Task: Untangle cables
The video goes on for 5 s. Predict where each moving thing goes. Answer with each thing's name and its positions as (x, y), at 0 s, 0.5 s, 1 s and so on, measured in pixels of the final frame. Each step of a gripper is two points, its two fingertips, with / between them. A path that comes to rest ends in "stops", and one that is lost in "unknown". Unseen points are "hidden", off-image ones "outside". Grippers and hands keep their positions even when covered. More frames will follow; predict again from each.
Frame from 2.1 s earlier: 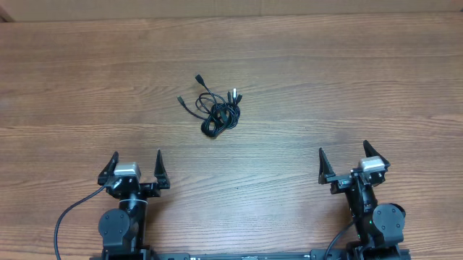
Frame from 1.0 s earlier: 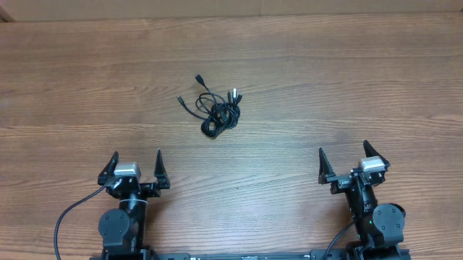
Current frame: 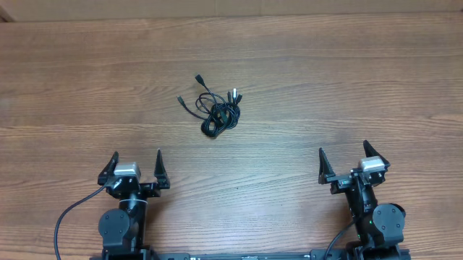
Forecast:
robot's left gripper: (119, 153)/(158, 151) (119, 153)/(158, 151) (119, 153)/(158, 151) (119, 153)/(158, 151) (119, 154)/(158, 152) (119, 157)/(158, 155) (119, 158)/(158, 156) (120, 155)/(159, 153) (129, 148)/(166, 149) (133, 145)/(169, 147) (134, 146)/(170, 147)

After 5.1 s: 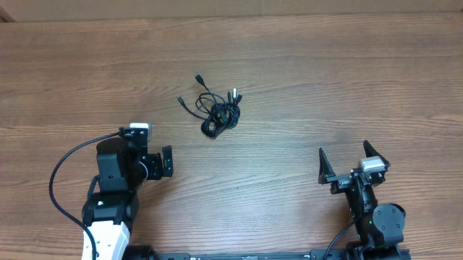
robot's left gripper: (134, 146)/(170, 148) (135, 145)/(170, 147) (138, 145)/(173, 148) (138, 144)/(173, 147) (138, 144)/(173, 147) (138, 144)/(173, 147) (138, 144)/(173, 147) (137, 144)/(173, 147) (137, 150)/(173, 153) (128, 140)/(167, 143) (146, 135)/(180, 139)

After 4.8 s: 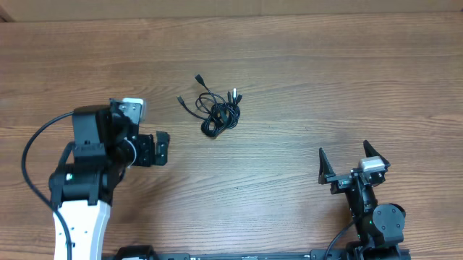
tangled black cable bundle: (218, 113) (218, 113) (218, 113) (218, 113) (218, 113) (218, 113) (219, 113) (220, 112) (218, 121) (214, 126) (222, 123)
robot's left gripper: (129, 134)/(168, 138) (165, 141)/(197, 148) (189, 140)/(219, 154) (178, 142)/(212, 148) (180, 144)/(213, 140) (180, 144)/(211, 131) (183, 144)/(211, 129) (186, 137)/(213, 121) (180, 147)/(209, 142) (196, 141)/(197, 141) (207, 133)/(208, 134)

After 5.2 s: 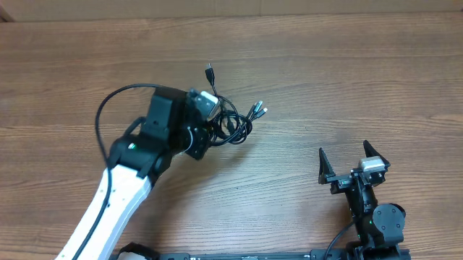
tangled black cable bundle: (229, 122) (231, 162) (238, 175) (248, 172) (264, 172) (277, 169) (281, 159) (290, 154) (291, 153) (284, 157) (286, 161)
robot's left gripper: (207, 128)/(208, 128) (214, 164)/(214, 165) (220, 163)/(220, 163) (223, 165)/(223, 166) (249, 176)/(249, 176) (260, 160)/(260, 161) (264, 152)/(264, 153) (275, 151)/(275, 151) (277, 143)/(277, 144) (262, 144)/(262, 144) (259, 147)/(259, 147)
robot's right gripper: (322, 149)/(362, 142) (323, 148)/(363, 141) (311, 167)/(341, 158) (287, 191)/(296, 156) (289, 200)/(290, 168) (285, 179)/(288, 164) (285, 181)/(286, 167) (283, 182)/(284, 169) (284, 174)/(284, 174) (287, 172)/(287, 172) (292, 152)/(292, 152)

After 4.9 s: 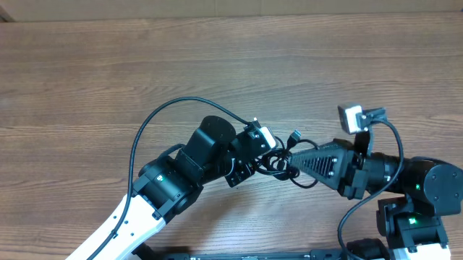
tangled black cable bundle: (285, 160) (291, 168) (291, 174) (287, 166) (280, 149) (274, 138) (276, 154) (277, 171) (285, 164) (289, 163) (283, 141)
robot's left gripper: (259, 147)/(259, 147) (266, 159)/(266, 159) (271, 168)/(271, 168) (262, 167)/(262, 167) (242, 155)/(242, 156) (252, 143)/(252, 143) (245, 157)/(245, 157) (254, 168)/(254, 168) (266, 160)/(266, 160) (269, 154)/(269, 154) (260, 133)/(260, 133)
robot's right gripper: (292, 157)/(292, 157) (303, 120)/(303, 120) (304, 110)/(304, 111) (302, 105)/(308, 117) (305, 109)/(318, 123) (290, 136)/(298, 135) (294, 123)/(295, 122) (285, 141)/(300, 138) (282, 177)/(283, 154) (288, 197)/(281, 175) (286, 196)/(282, 185)

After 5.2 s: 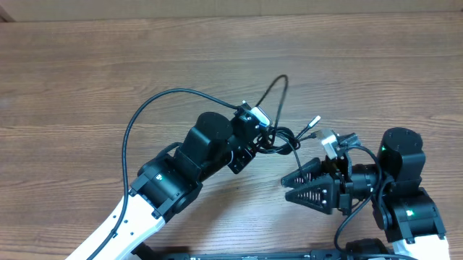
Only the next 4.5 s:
tangled black cable bundle: (280, 132) (259, 124) (264, 126) (274, 133) (274, 137) (279, 139) (281, 130) (291, 137) (293, 146) (284, 169)
robot's left gripper: (256, 127)/(256, 127) (226, 133)/(226, 133) (248, 141)/(248, 141) (261, 146)/(261, 146) (271, 157)/(272, 157) (270, 157)/(271, 157) (265, 149)/(266, 149) (269, 143)/(270, 143) (255, 139)/(284, 167) (250, 137)/(276, 175)
robot's right gripper: (286, 195)/(282, 184) (287, 152)/(305, 158) (289, 149)/(308, 156) (293, 138)/(313, 148) (290, 129)/(309, 140) (288, 137)/(307, 148) (292, 149)/(315, 154) (280, 159)/(293, 142) (286, 151)/(286, 150) (282, 175)/(282, 174)

